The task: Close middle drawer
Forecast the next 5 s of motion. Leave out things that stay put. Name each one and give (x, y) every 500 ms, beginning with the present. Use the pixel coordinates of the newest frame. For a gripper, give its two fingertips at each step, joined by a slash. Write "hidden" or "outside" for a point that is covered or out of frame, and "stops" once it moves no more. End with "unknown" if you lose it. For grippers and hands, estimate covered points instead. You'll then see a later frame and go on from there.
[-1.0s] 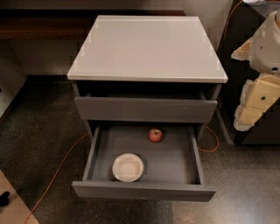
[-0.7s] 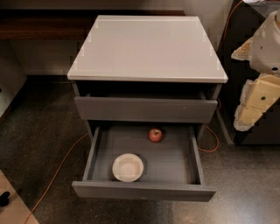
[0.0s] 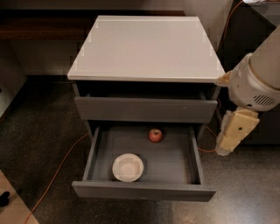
gripper: (215, 82)/(221, 153) (203, 100)/(209, 166) (189, 123)/(192, 181) (187, 125)/(190, 184) (184, 133)/(187, 191) (177, 153)/(179, 207) (169, 176)/(170, 212) (165, 193)/(166, 206) (163, 201)/(164, 204) (163, 198)/(164, 201) (162, 195)/(163, 198)

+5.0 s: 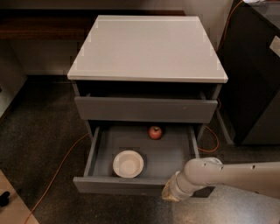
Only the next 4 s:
gray drawer: (144, 158) (144, 154) (144, 152) (144, 146) (144, 142) (144, 142) (144, 141) (144, 139) (144, 136)
white bowl: (128, 164) (129, 159) (129, 157) (130, 148) (130, 143) (130, 143) (130, 142) (130, 139) (131, 135)
red apple: (155, 133) (154, 129) (155, 128) (154, 121) (156, 121) (155, 122) (155, 121) (156, 120) hidden
gripper: (162, 195)/(163, 198) (162, 190)/(164, 193) (162, 183)/(164, 185) (165, 176)/(166, 179) (166, 170)/(167, 172) (165, 167)/(166, 170) (164, 165)/(165, 167) (164, 161)/(165, 164) (164, 157)/(164, 159)

